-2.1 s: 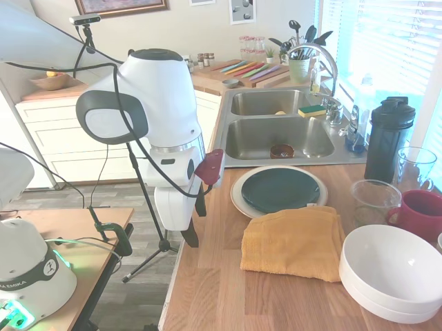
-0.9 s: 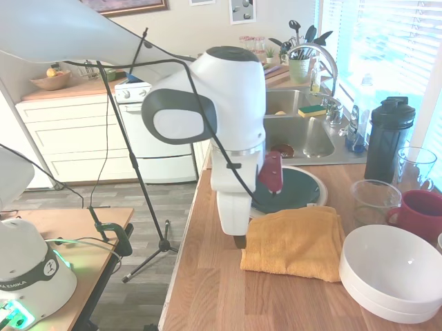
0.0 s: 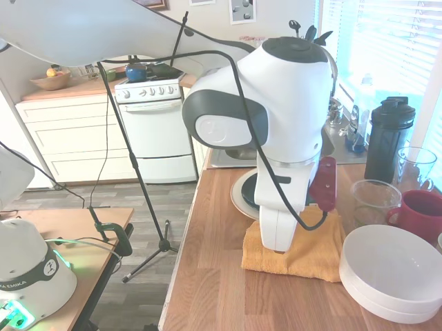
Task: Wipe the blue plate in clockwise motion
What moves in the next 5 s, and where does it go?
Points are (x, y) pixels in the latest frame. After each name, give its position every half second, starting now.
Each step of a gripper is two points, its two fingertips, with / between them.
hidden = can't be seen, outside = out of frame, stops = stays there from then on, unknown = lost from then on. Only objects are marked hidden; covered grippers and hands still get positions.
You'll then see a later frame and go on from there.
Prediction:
orange towel: (293, 243) (293, 243) (293, 239) (294, 236) (294, 236) (294, 235) (295, 234) (286, 217) (276, 185) (270, 167) (265, 165)
gripper: (279, 251)/(286, 216) (275, 276)/(286, 240) (278, 268)/(288, 232) (281, 260)/(289, 226) (281, 259)/(289, 225) (284, 251)/(288, 230) (288, 242)/(289, 236) (273, 219)/(273, 219) (265, 173)/(265, 173) (260, 146)/(260, 145) (259, 154)/(259, 154)

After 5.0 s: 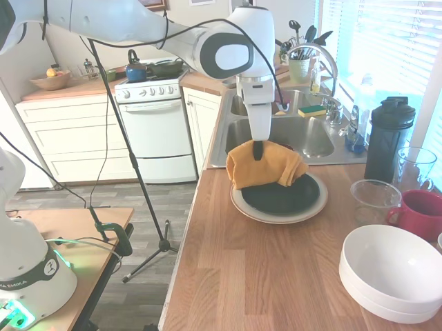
orange towel: (265, 165) (273, 181) (267, 178) (282, 177) (296, 185) (285, 193) (263, 189) (251, 179) (260, 173) (278, 181) (287, 188)
dark blue plate: (280, 190) (280, 190) (280, 190) (280, 190) (280, 190) (274, 192) (269, 192) (268, 192) (265, 191) (270, 192) (272, 193)
large white plate: (279, 194) (279, 194) (279, 194) (279, 194) (279, 194) (278, 194) (274, 195) (273, 195) (269, 195) stops
gripper: (259, 154)/(259, 154) (266, 179)/(266, 179) (259, 181)/(259, 181) (272, 179)/(272, 179) (289, 190)/(289, 190) (276, 198)/(276, 198) (253, 192)/(253, 192) (240, 179)/(240, 179) (252, 172)/(252, 172) (280, 180)/(280, 180) (279, 192)/(279, 192)

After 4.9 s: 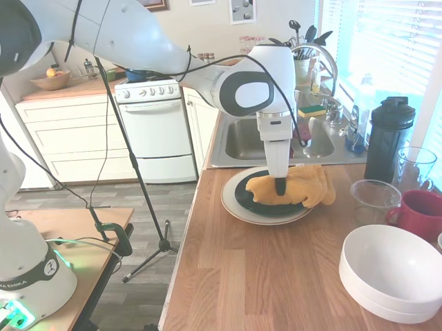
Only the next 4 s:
orange towel: (293, 187) (267, 191) (253, 181) (255, 182) (264, 211) (270, 239) (267, 257) stops
gripper: (283, 189)/(283, 189) (254, 193)/(254, 193) (245, 182)/(245, 182) (246, 168)/(246, 168) (256, 179)/(256, 179) (261, 230)/(261, 230) (249, 256)/(249, 256) (248, 256)/(248, 256) (246, 258)/(248, 252)

